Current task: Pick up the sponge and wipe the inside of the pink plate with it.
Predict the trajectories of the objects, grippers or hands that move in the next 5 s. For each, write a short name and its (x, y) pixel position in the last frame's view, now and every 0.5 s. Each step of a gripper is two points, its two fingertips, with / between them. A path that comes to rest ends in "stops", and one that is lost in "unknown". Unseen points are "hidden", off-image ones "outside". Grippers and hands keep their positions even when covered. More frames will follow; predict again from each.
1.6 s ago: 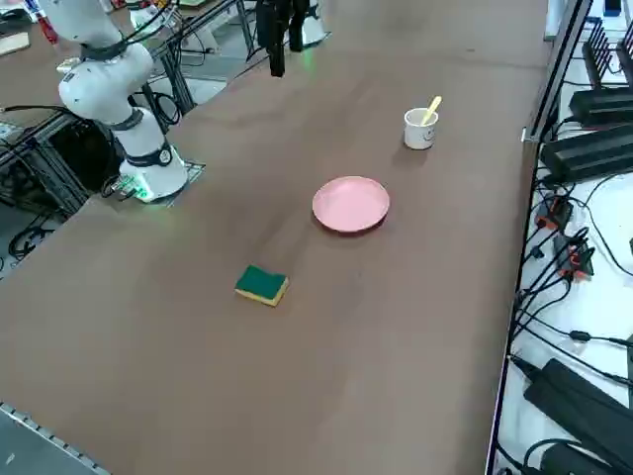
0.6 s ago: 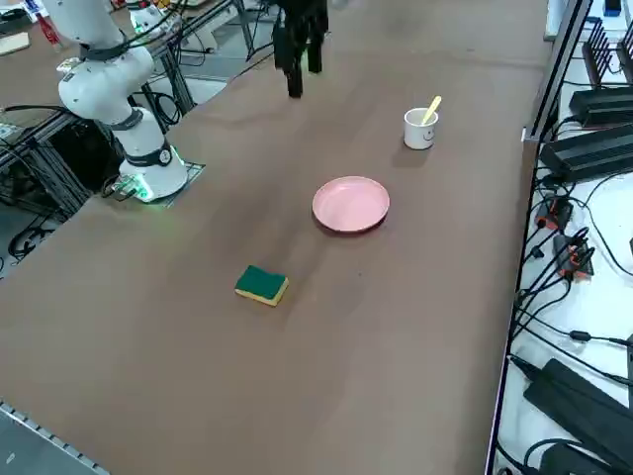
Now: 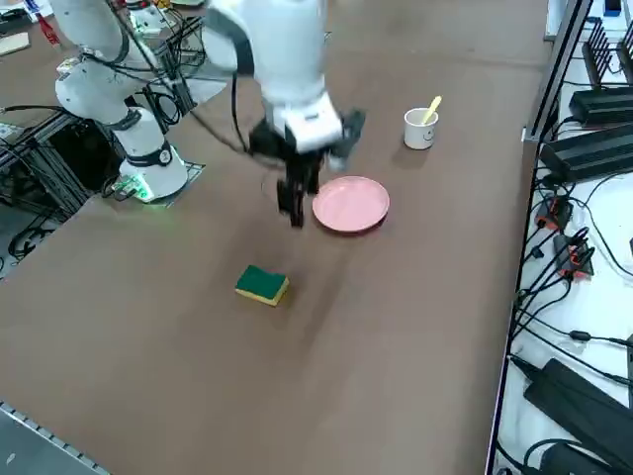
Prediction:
green and yellow sponge: (262, 285) (262, 285) (262, 285) (262, 285) (262, 285) (265, 280) (270, 269) (275, 258) (316, 208) (337, 188) (338, 199)
gripper: (297, 226)/(313, 194) (276, 270)/(294, 240) (261, 282)/(279, 253) (252, 292)/(271, 263) (247, 299)/(266, 270) (249, 301)/(266, 273) (256, 295)/(265, 280) (270, 264)/(278, 252) (321, 195)/(328, 185) (337, 193)/(344, 183) (335, 205)/(342, 196)

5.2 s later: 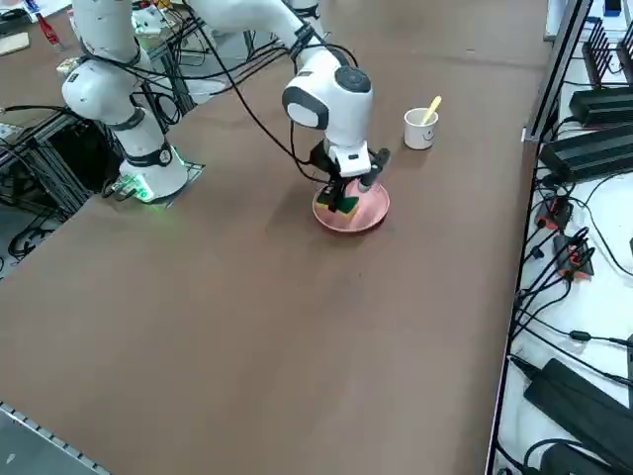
green and yellow sponge: (338, 204) (341, 207) (344, 209) (352, 208) (357, 203) (358, 196) (356, 197) (351, 205) (346, 214) (361, 205) (357, 201)
gripper: (333, 209)/(340, 200) (331, 216)/(337, 207) (340, 215)/(346, 206) (349, 215)/(355, 206) (355, 209)/(361, 200) (357, 198)/(364, 190) (348, 201)/(355, 193) (332, 215)/(339, 207) (334, 226)/(341, 217) (357, 215)/(365, 206) (362, 201)/(370, 193)

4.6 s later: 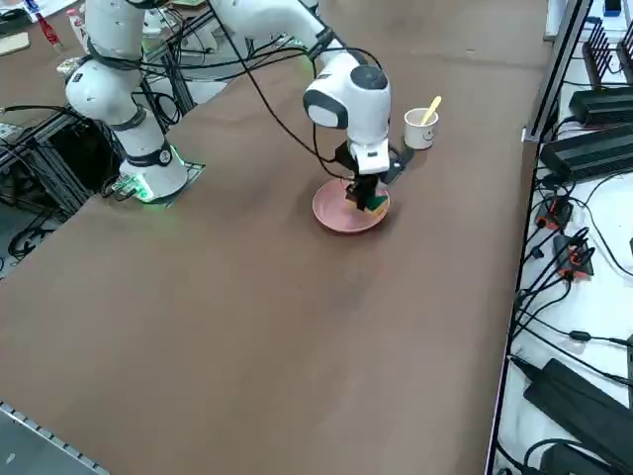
green and yellow sponge: (367, 201) (354, 200) (342, 200) (334, 206) (341, 213) (346, 212) (338, 209) (330, 207) (302, 247) (276, 290) (278, 293)
gripper: (362, 208)/(369, 200) (359, 202)/(366, 194) (339, 205)/(347, 197) (327, 219)/(334, 210) (334, 227)/(340, 217) (355, 221)/(362, 212) (358, 204)/(364, 194) (332, 202)/(340, 191) (292, 251)/(301, 239) (268, 301)/(277, 287) (270, 307)/(286, 278)

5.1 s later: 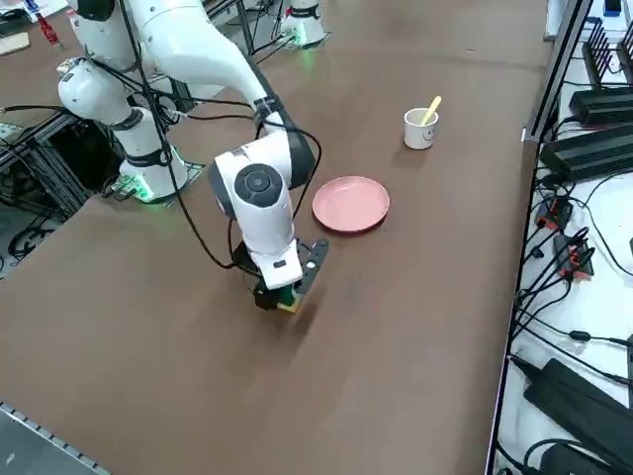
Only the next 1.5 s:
gripper: (272, 306)/(289, 273) (297, 262)/(311, 227) (316, 167)/(329, 128) (305, 103)/(325, 73)

